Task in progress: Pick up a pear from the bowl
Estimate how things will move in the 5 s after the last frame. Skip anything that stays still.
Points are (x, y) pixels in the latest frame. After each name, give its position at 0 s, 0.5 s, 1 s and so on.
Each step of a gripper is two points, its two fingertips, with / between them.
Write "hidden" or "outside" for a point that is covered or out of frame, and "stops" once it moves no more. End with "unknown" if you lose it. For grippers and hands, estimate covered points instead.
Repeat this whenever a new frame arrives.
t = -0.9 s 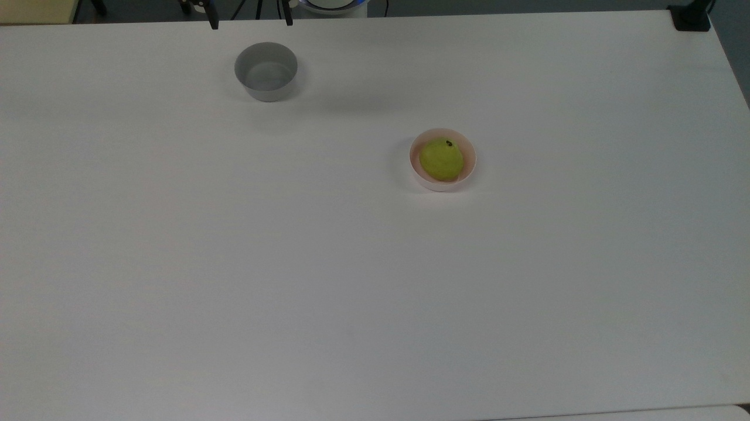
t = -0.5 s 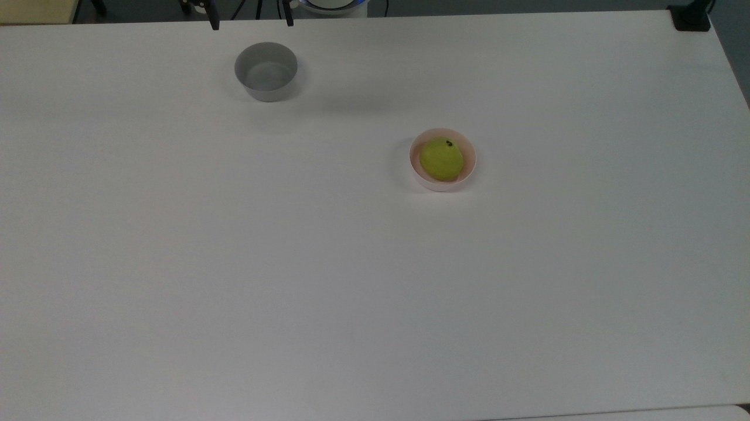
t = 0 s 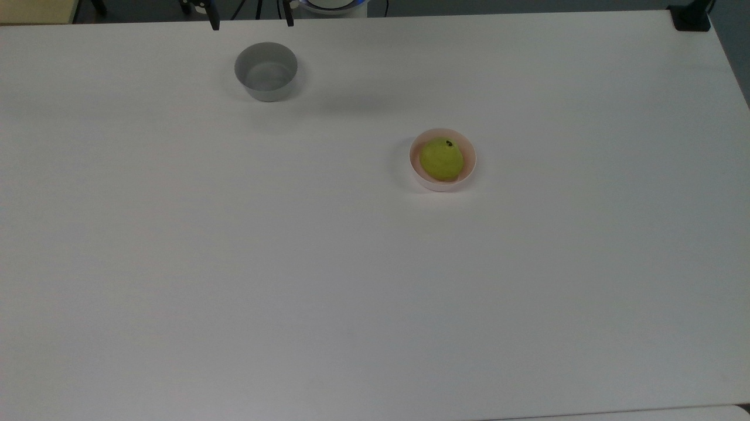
green pear: (442, 159) (442, 159) (442, 159) (442, 159) (442, 159) (442, 159) (442, 159) (442, 159) (435, 146) (399, 102) (336, 69)
gripper: (222, 28)/(289, 28) (244, 39)/(311, 29) (316, 61)/(379, 45) (373, 101)/(434, 90) (405, 144)/(461, 137) (430, 163)/(483, 155) (434, 173)/(482, 165) (435, 180)/(470, 174) (429, 174)/(465, 169) (383, 112)/(425, 111) (319, 68)/(364, 67)

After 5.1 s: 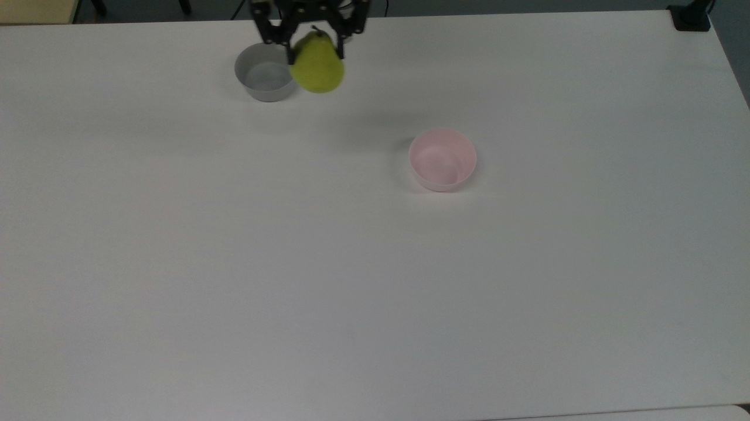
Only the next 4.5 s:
green pear: (316, 63) (250, 82) (238, 132) (240, 170) (242, 175) stops
gripper: (293, 66)/(339, 64) (218, 73)/(263, 70) (216, 133)/(257, 132) (220, 171)/(256, 171) (225, 176)/(260, 176) (217, 173)/(267, 174) (213, 135)/(266, 138) (205, 56)/(265, 59) (213, 23)/(275, 31) (207, 26)/(273, 29)

